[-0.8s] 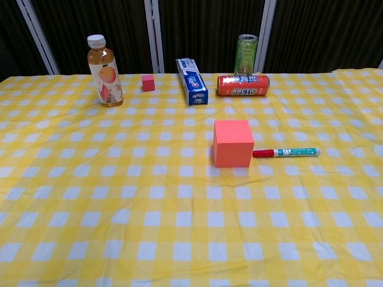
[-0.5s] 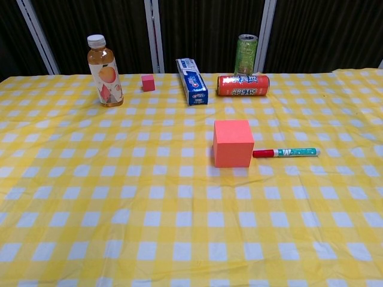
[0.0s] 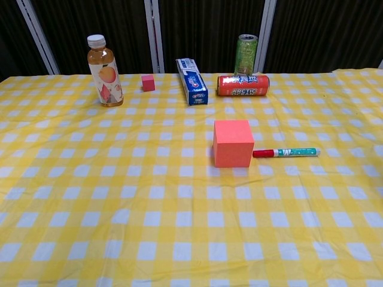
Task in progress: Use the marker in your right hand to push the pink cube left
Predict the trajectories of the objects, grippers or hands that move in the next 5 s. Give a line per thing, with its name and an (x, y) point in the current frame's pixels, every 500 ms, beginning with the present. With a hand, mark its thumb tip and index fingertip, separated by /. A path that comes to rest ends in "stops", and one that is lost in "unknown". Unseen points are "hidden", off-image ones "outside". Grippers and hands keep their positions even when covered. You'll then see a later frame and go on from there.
large pink cube: (233, 143) (233, 143) (233, 143) (233, 143) (233, 143) (231, 143) (230, 143) (230, 142) (223, 142) (206, 142) (209, 143)
teal marker with red cap: (287, 152) (287, 152) (287, 152) (287, 152) (287, 155) (282, 153) (285, 140) (289, 128) (277, 134) (263, 133) (275, 132)
right robot hand: outside outside (321, 136)/(306, 112) (304, 152)/(292, 134) (297, 161)/(292, 148) (290, 158)/(289, 149) (294, 145)/(293, 136) (298, 134)/(297, 125) (286, 140)/(285, 131) (271, 139)/(270, 129) (282, 138)/(282, 129)

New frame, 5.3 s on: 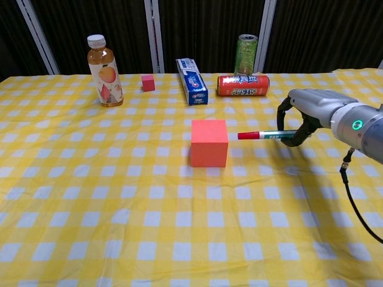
large pink cube: (209, 143) (200, 145) (178, 147) (176, 148) (171, 148) (152, 150) (132, 152) (127, 152) stops
teal marker with red cap: (275, 135) (253, 143) (232, 143) (250, 143) (237, 146) (206, 150) (190, 153) (210, 148) (274, 137) (303, 142) (299, 150)
right robot hand: (282, 140)/(281, 131) (261, 149)/(261, 140) (240, 148)/(239, 139) (258, 149)/(257, 140) (245, 151)/(244, 142) (214, 155)/(214, 146) (199, 159)/(198, 149) (218, 154)/(217, 144) (281, 142)/(280, 133) (314, 144)/(310, 131) (318, 145)/(305, 118)

